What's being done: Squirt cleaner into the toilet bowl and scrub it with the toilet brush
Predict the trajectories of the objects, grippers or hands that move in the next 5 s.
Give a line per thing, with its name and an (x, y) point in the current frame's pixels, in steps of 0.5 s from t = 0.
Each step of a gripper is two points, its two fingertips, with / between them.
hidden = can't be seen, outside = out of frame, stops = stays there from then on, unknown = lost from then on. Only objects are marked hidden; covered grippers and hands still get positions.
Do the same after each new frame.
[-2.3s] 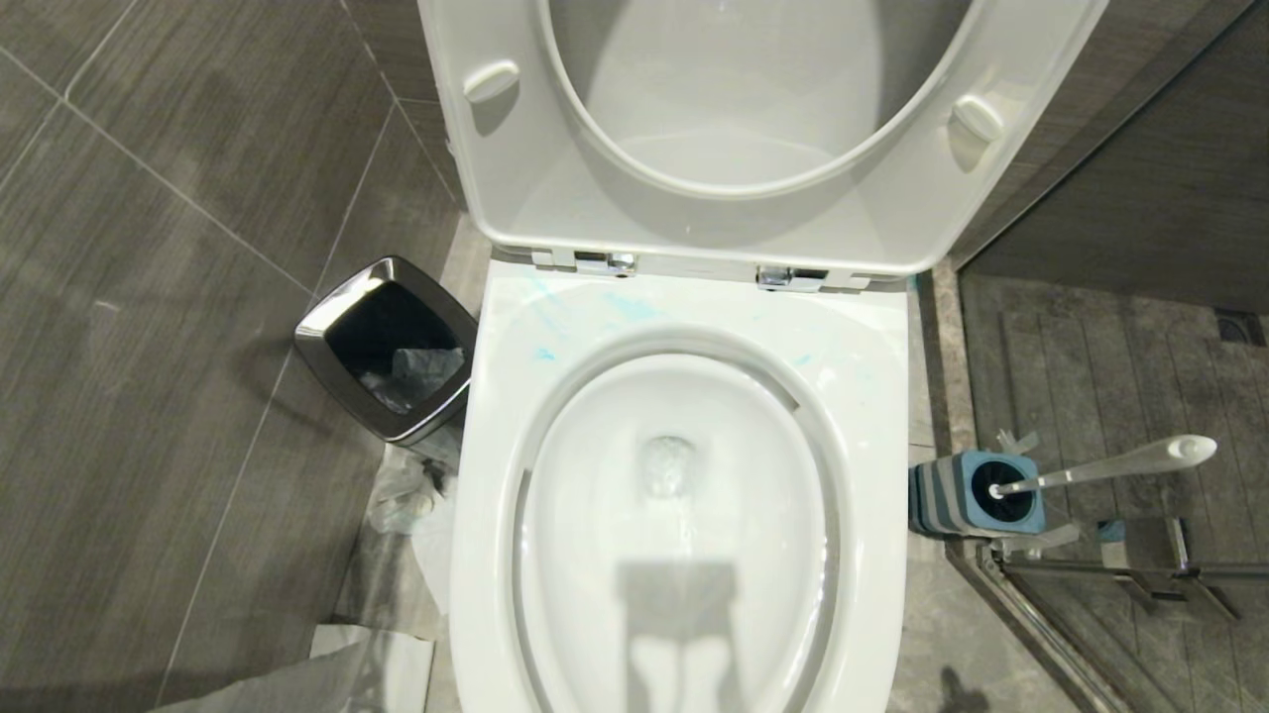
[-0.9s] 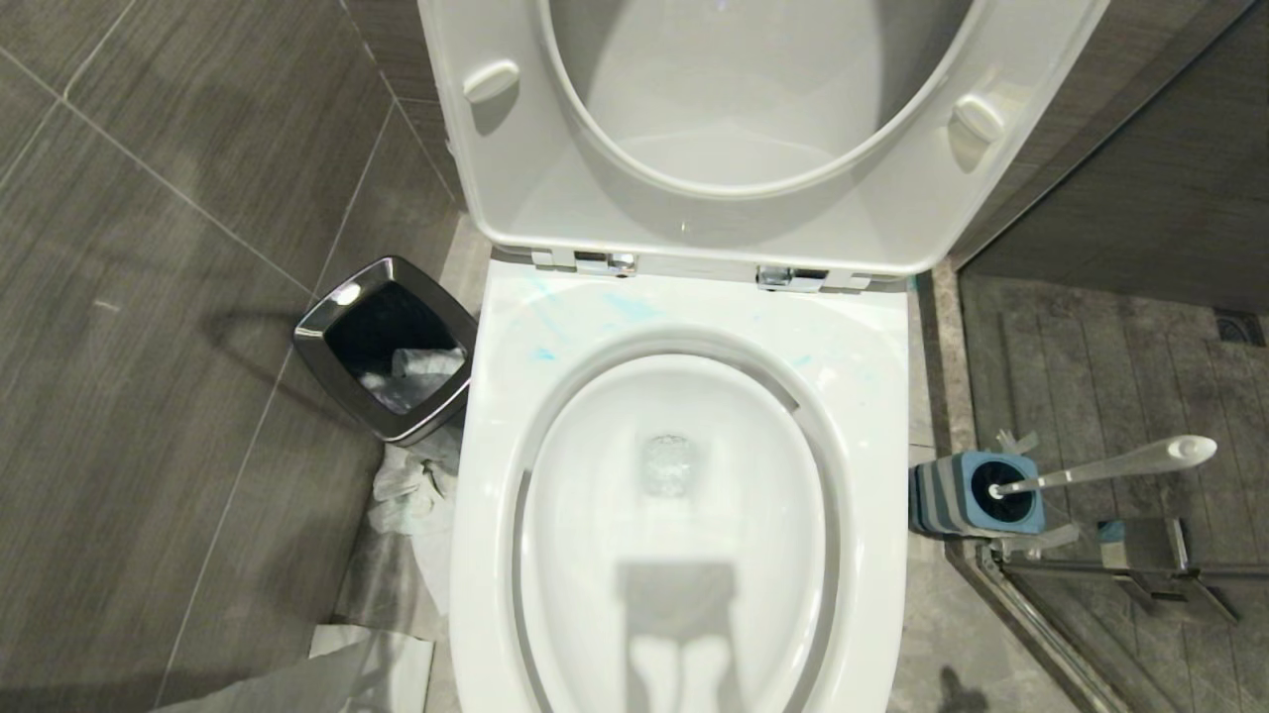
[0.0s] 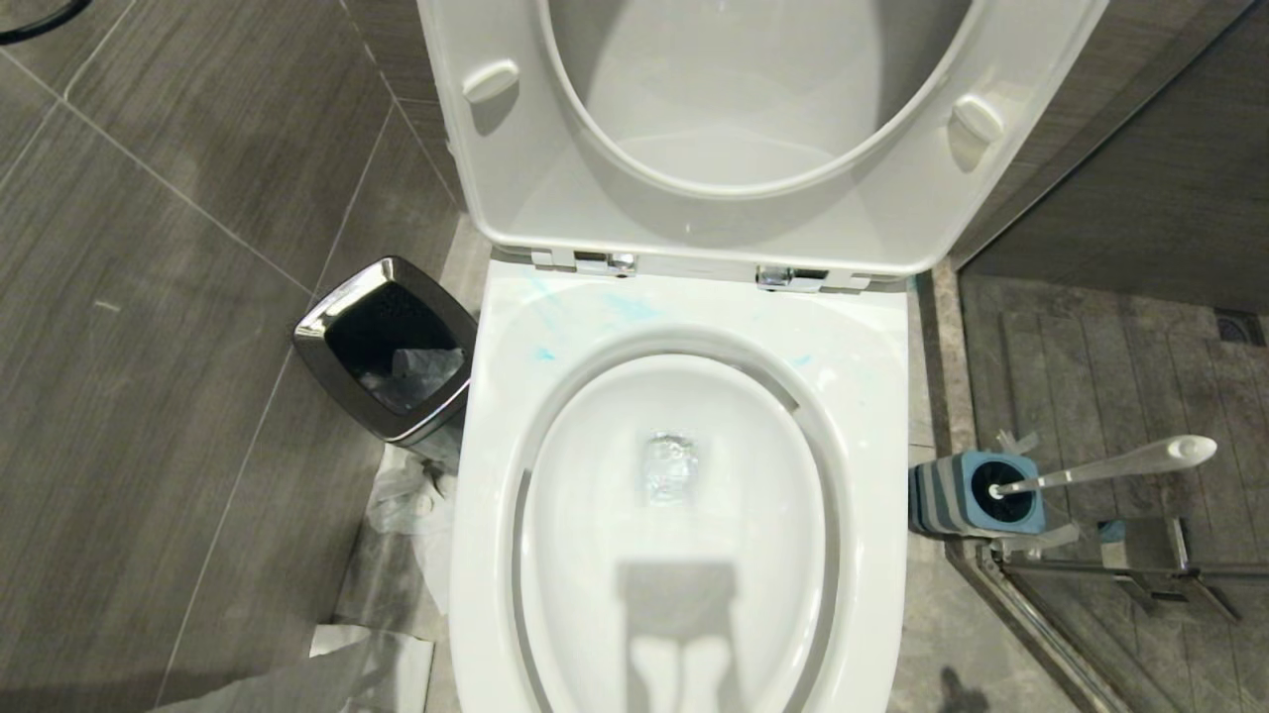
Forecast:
left gripper: outside outside outside outside outside (105, 291)/(109, 321) (218, 113)/(222, 135) outside outside outside outside

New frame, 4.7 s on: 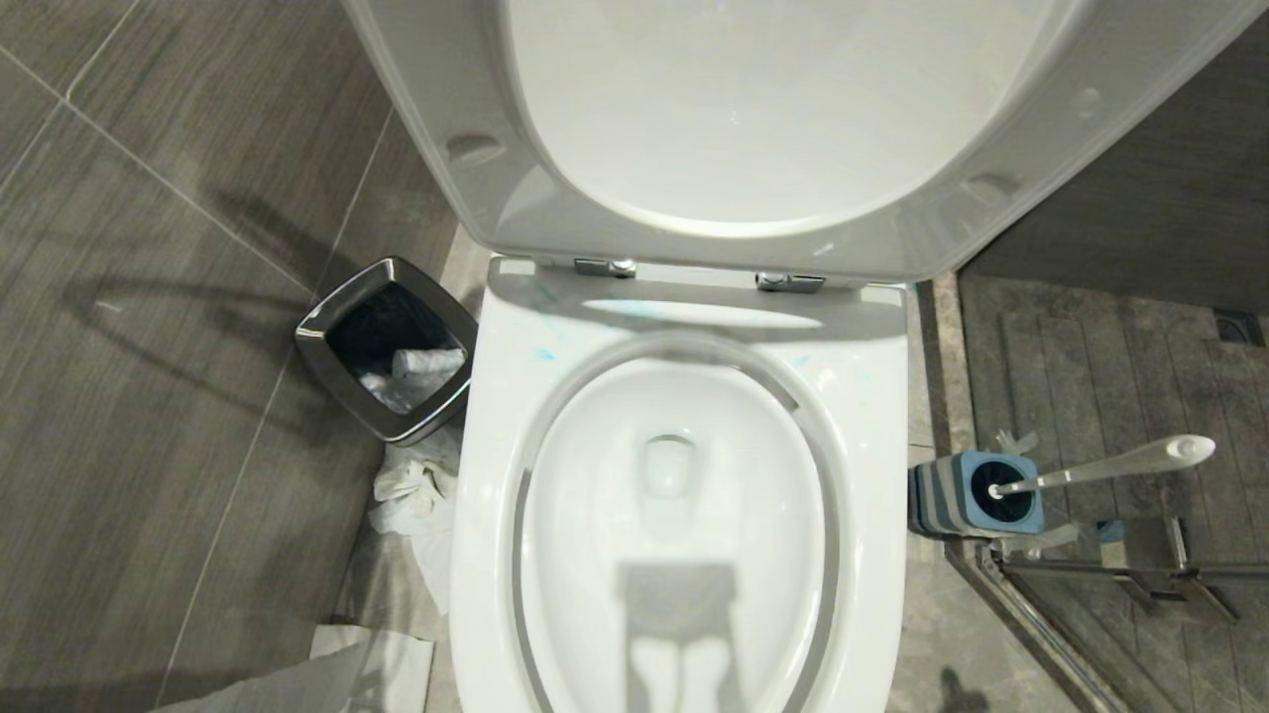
white toilet seat: (763, 123) (763, 123) (763, 123) (763, 123) (766, 123) (767, 126) (714, 135) (701, 138) (690, 151) (783, 364) (731, 388)
white toilet lid: (767, 105) (767, 105) (767, 105) (767, 105) (771, 105) (775, 107) (785, 115) (785, 119) (785, 125) (804, 138) (743, 212)

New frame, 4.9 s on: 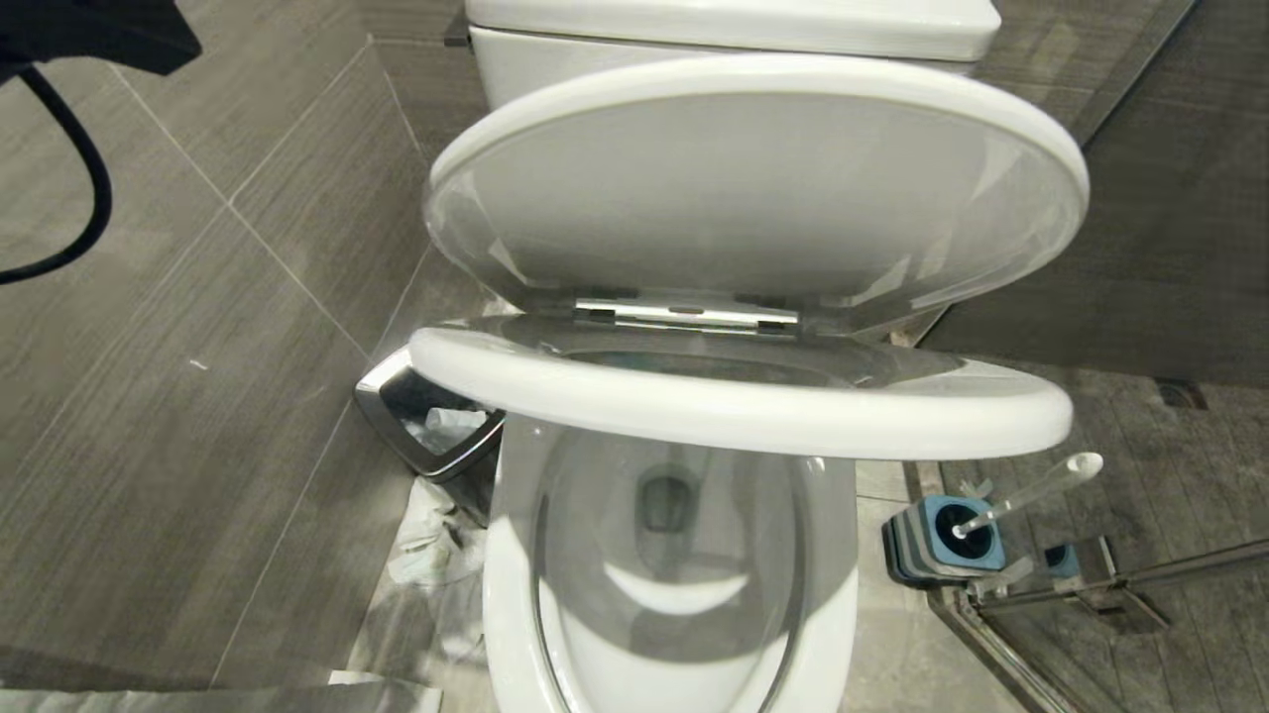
white toilet seat: (740, 384) (707, 400) (700, 422) (699, 445) (697, 468) (695, 493) (690, 532) (688, 550) (686, 558) stops
white toilet lid: (754, 192) (717, 265) (710, 291) (710, 311) (709, 339) (704, 411) (691, 513) (688, 541) (686, 551) (680, 549) (677, 546)
left gripper: outside outside outside outside outside (654, 387)/(648, 407) (653, 527)/(650, 544) (641, 540)/(644, 556) (627, 549)/(634, 564) (638, 537)/(651, 550) (648, 540)/(662, 553)

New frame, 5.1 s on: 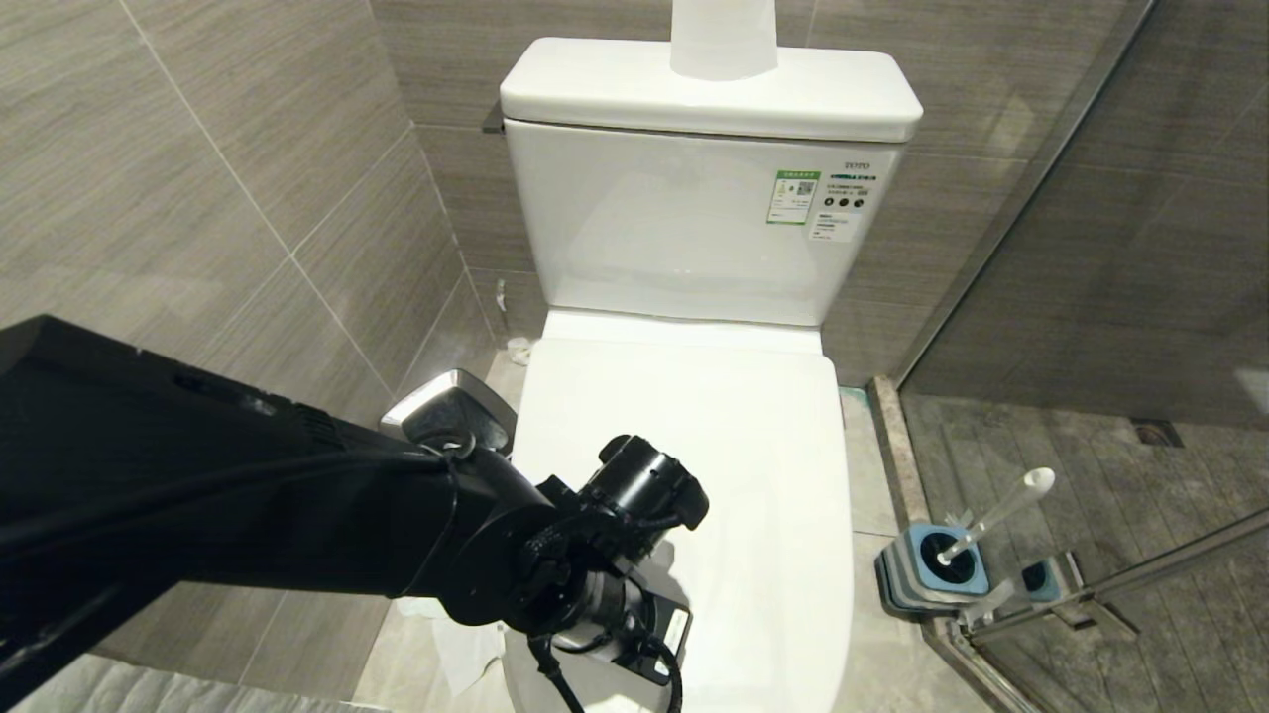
left gripper: (650, 543)/(664, 557) (658, 556)/(672, 570) (650, 555)/(664, 569) (574, 487)/(583, 504) outside outside outside outside outside outside outside

